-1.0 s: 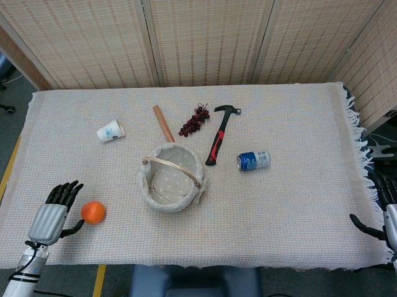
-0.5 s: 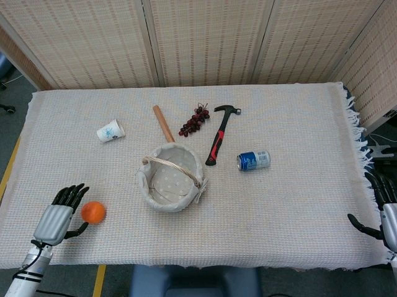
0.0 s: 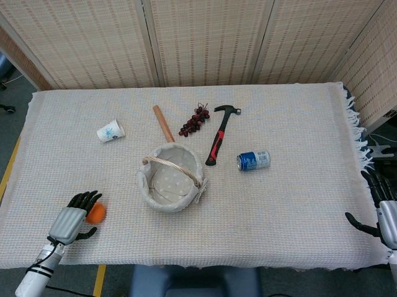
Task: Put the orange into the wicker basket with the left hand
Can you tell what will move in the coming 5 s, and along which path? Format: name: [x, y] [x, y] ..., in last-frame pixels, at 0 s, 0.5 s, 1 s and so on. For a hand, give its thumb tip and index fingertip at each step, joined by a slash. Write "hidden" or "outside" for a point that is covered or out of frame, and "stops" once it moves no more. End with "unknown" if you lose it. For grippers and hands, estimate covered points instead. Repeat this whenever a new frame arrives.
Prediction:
orange: [93, 212] [93, 212] [94, 206] [99, 186] [122, 178] [142, 180] [153, 181] [155, 185] [156, 184] [171, 189] [174, 182]
left robot hand: [96, 228]/[101, 194] [97, 224]/[101, 194] [97, 217]/[101, 194] [103, 197]/[106, 173] [126, 190]/[129, 164] [147, 191]/[150, 166] [158, 194]/[160, 168] [159, 199]/[159, 163] [161, 197]/[159, 162] [152, 204]/[153, 165] [136, 200]/[141, 166]

